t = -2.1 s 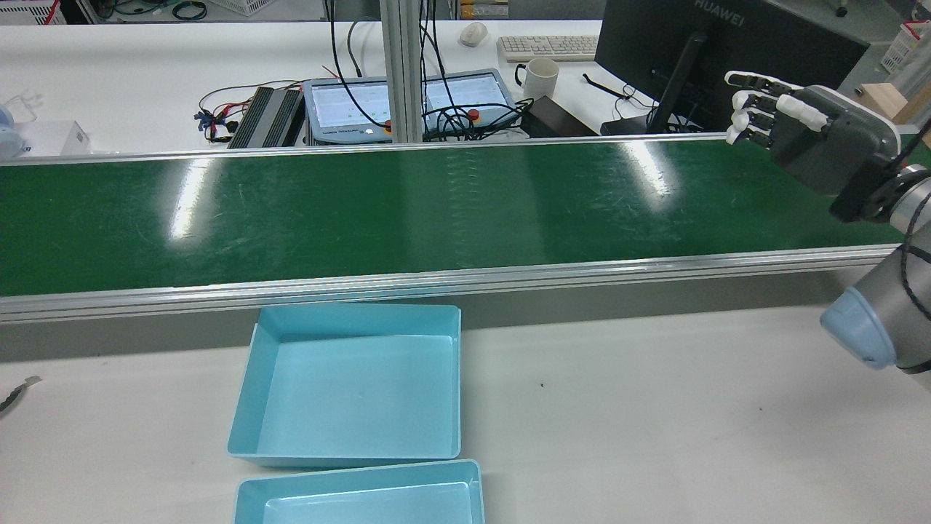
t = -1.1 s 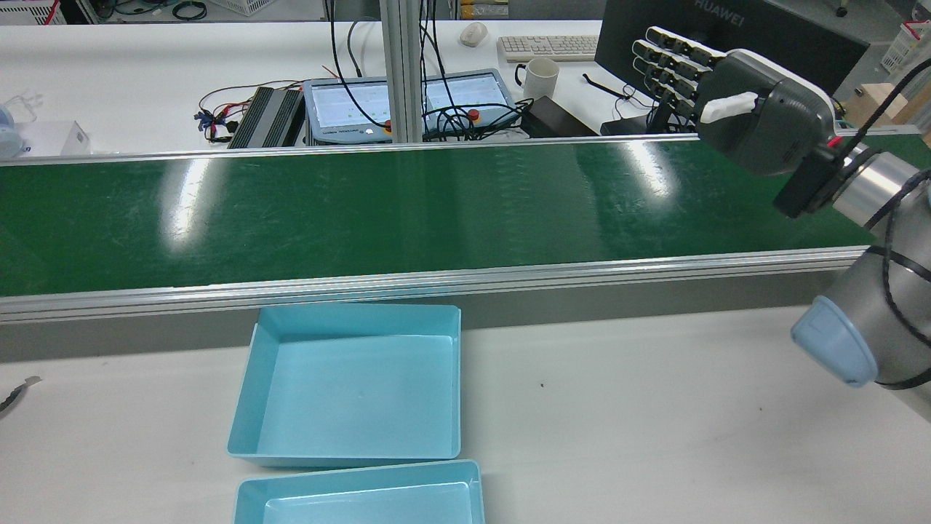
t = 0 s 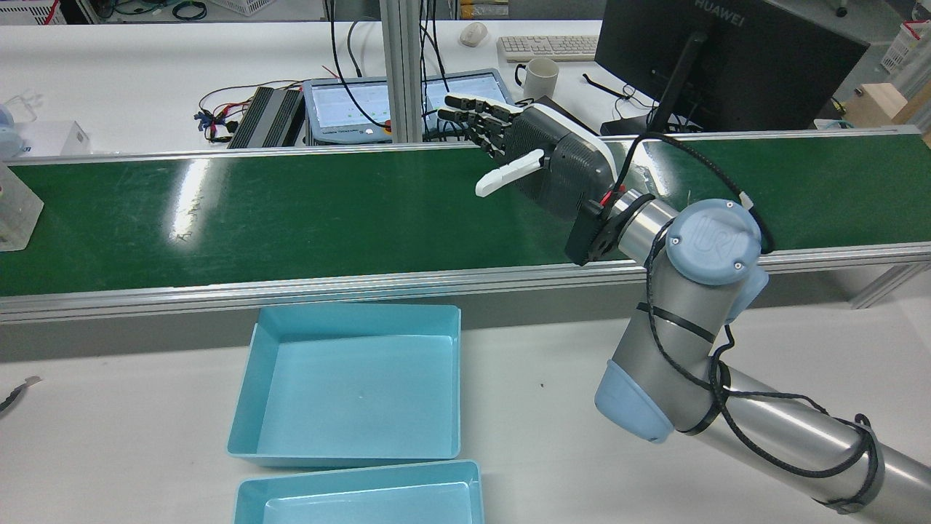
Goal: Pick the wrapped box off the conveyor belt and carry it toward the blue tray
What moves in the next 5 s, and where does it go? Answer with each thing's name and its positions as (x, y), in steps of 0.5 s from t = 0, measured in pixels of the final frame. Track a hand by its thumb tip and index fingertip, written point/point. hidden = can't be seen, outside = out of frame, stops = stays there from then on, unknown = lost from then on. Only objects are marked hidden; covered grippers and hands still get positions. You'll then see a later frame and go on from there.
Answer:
white plastic-wrapped box: (9, 201) (19, 192) (33, 185) (53, 182) (77, 180) (109, 179) (143, 178) (173, 176) (206, 175) (236, 174) (264, 173)
five-fingered robot hand: (479, 191)/(447, 99) (438, 188)/(417, 102) (425, 175)/(409, 89) (428, 158)/(414, 77) (431, 154)/(420, 76) (432, 153)/(421, 75) (435, 150)/(423, 73) (441, 148)/(427, 70) (445, 155)/(432, 75) (438, 170)/(427, 86) (429, 183)/(419, 96)

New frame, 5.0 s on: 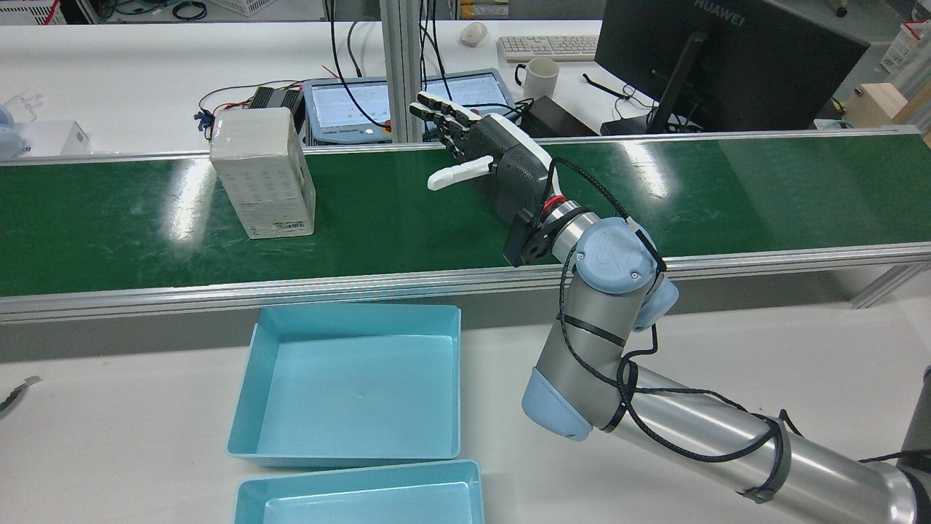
white plastic-wrapped box: (263, 173) (294, 171) (325, 170) (354, 169) (384, 168) (408, 171) (419, 179) (412, 204) (379, 272) (366, 311) (377, 316)
five-fingered robot hand: (429, 183)/(419, 96) (418, 186)/(414, 98) (405, 195)/(408, 103) (404, 196)/(411, 104) (404, 201)/(415, 109) (406, 208)/(421, 118) (416, 215)/(429, 124) (415, 244)/(423, 141) (387, 317)/(390, 198) (381, 344)/(375, 223) (399, 316)/(382, 212)

